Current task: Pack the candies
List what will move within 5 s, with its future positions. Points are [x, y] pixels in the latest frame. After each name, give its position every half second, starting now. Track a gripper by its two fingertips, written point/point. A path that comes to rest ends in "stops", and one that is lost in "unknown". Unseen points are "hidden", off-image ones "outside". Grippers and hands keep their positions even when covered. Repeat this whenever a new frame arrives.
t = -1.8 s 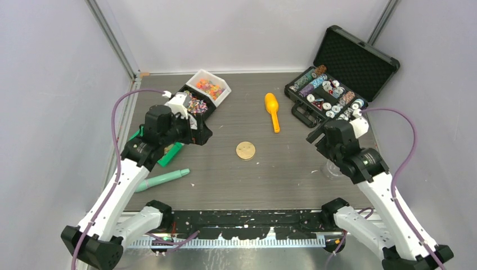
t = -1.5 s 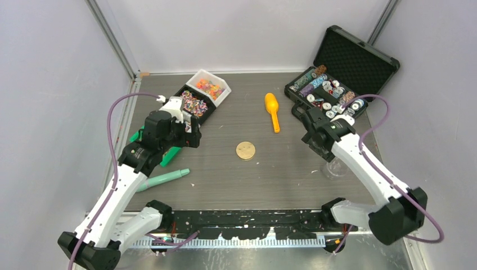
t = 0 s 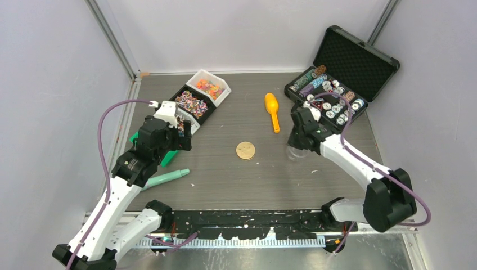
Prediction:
clear plastic jar: [297, 151] [273, 135] [251, 127] [247, 135] [248, 132] [248, 133] stops
robot's left gripper: [167, 130]/[191, 134] [163, 130]/[188, 133] [158, 130]/[184, 132] stops
robot's right gripper: [291, 143]/[292, 143] [261, 122]/[261, 122] [243, 126]/[243, 126] [239, 140]/[239, 140] [242, 128]/[242, 128] [241, 135]/[241, 134] [239, 139]/[244, 136] [247, 116]/[262, 112] [270, 114]/[282, 114] [272, 121]/[281, 121] [275, 123]/[279, 122]

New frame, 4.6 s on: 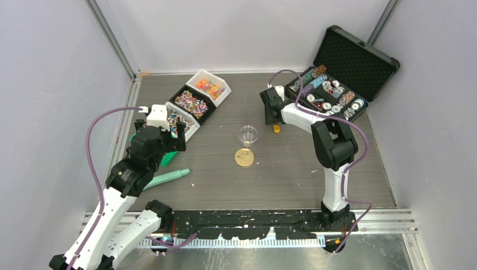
orange plastic scoop: [273, 111] [273, 111] [273, 111] [259, 103] [246, 107] [233, 110] [229, 112] [227, 113] [227, 115] [226, 121] [225, 127]
robot's left gripper: [157, 130]/[183, 132] [157, 130]/[183, 132] [159, 131]/[185, 133] [180, 126]/[202, 125] [200, 112]/[210, 104] [217, 99]/[218, 91] [220, 97]/[219, 91] [217, 95]/[217, 94] [216, 97]/[216, 97] [212, 109]/[212, 109] [211, 125]/[211, 124]
robot's right gripper: [272, 122]/[281, 121] [274, 123]/[279, 122] [275, 121]/[280, 121] [261, 119]/[265, 120] [252, 118]/[253, 120] [240, 127]/[240, 128] [235, 131]/[236, 133] [234, 131]/[234, 133] [233, 131]/[234, 133] [250, 131]/[260, 126] [247, 145]/[253, 126]

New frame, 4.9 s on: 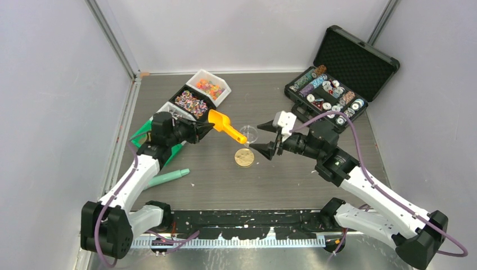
orange plastic scoop: [226, 126] [224, 130] [223, 133] [224, 133] [231, 121] [229, 101] [225, 88] [223, 90] [224, 91] [221, 91] [219, 92]
robot's left gripper: [213, 125]/[213, 124] [209, 134]/[210, 133] [209, 137]/[209, 136] [205, 144]/[208, 132] [189, 139]/[200, 121] [153, 124]/[168, 110] [155, 132]/[166, 122] [163, 134]/[169, 127] stops
robot's right gripper: [250, 144]/[257, 126] [235, 149]/[237, 131] [227, 146]/[229, 135] [227, 141]/[228, 134] [232, 124]/[235, 118] [236, 96]/[239, 91] [225, 85]/[228, 80] [224, 90]/[227, 85] [225, 90]/[227, 85] [219, 90]/[221, 85] [220, 93]/[222, 88]

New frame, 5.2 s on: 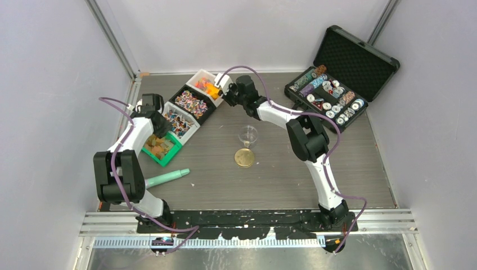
orange plastic scoop: [218, 92] [217, 92] [215, 91] [216, 90] [217, 90] [218, 88] [218, 84] [220, 79] [225, 75] [237, 87] [252, 105]
portion of orange and pink candies: [207, 86] [207, 86] [206, 85] [206, 85] [208, 85] [209, 84] [209, 80] [210, 74] [214, 69] [226, 82] [241, 99]
robot's left gripper: [166, 134]/[169, 130] [166, 133]/[169, 130] [166, 133]/[169, 130] [166, 133]/[169, 130] [166, 134]/[170, 129] [162, 131]/[174, 118] [160, 130]/[175, 114] [163, 126]/[180, 112] [167, 126]/[183, 113] [174, 129]/[190, 118] [183, 133]/[201, 128]
robot's right gripper: [222, 97]/[224, 93] [223, 99]/[226, 95] [220, 97]/[224, 93] [221, 99]/[224, 96] [224, 96]/[228, 93] [225, 97]/[229, 94] [225, 89]/[229, 85] [228, 90]/[232, 86] [235, 83]/[239, 79] [247, 98]/[252, 93] [266, 117]/[270, 112]

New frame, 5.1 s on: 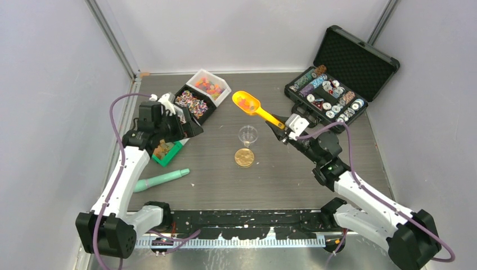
orange plastic scoop: [256, 108] [262, 123] [264, 133] [264, 138] [265, 141] [264, 140] [262, 138] [261, 136] [261, 135] [255, 130] [239, 107]
portion of orange and pink candies: [244, 103] [254, 119] [256, 130] [256, 136] [255, 139] [254, 138] [250, 137] [247, 136] stops
robot's left gripper: [184, 134]/[202, 129] [185, 138]/[205, 136] [184, 140]/[204, 139] [183, 140]/[204, 139] [183, 140]/[204, 140] [183, 140]/[204, 140] [183, 140]/[204, 140] [183, 140]/[204, 140] [183, 141]/[204, 140] [181, 141]/[202, 140] [172, 141]/[194, 137]
robot's right gripper: [268, 120]/[272, 114] [274, 134]/[278, 129] [276, 142]/[280, 136] [275, 145]/[279, 140] [274, 149]/[277, 143] [274, 147]/[277, 141] [272, 144]/[275, 138] [272, 142]/[275, 136] [273, 142]/[275, 135] [268, 135]/[270, 129] [246, 108]/[249, 102]

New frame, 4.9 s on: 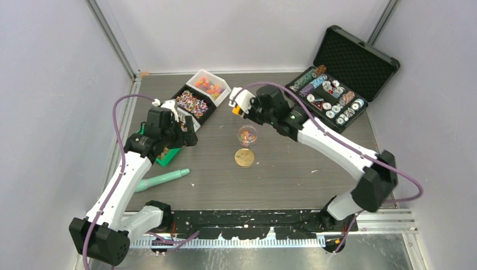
orange plastic scoop: [241, 110] [227, 88] [222, 90] [219, 92] [216, 91] [212, 89] [210, 88] [210, 88] [212, 87] stops
robot's left gripper: [174, 141]/[196, 138] [165, 136]/[180, 127] [160, 137]/[168, 130] [163, 135]/[167, 131] [163, 135]/[167, 131] [164, 134]/[167, 131] [164, 134]/[168, 131] [164, 134]/[167, 131] [163, 136]/[170, 131] [162, 135]/[178, 121] [167, 132]/[184, 119]
robot's right gripper: [250, 112]/[253, 107] [230, 87]/[233, 82] [225, 91]/[228, 86] [221, 93]/[224, 89] [219, 94]/[221, 89] [216, 94]/[219, 90] [219, 101]/[222, 97] [219, 101]/[222, 97] [219, 97]/[223, 94] [221, 95]/[224, 91] [224, 98]/[227, 94]

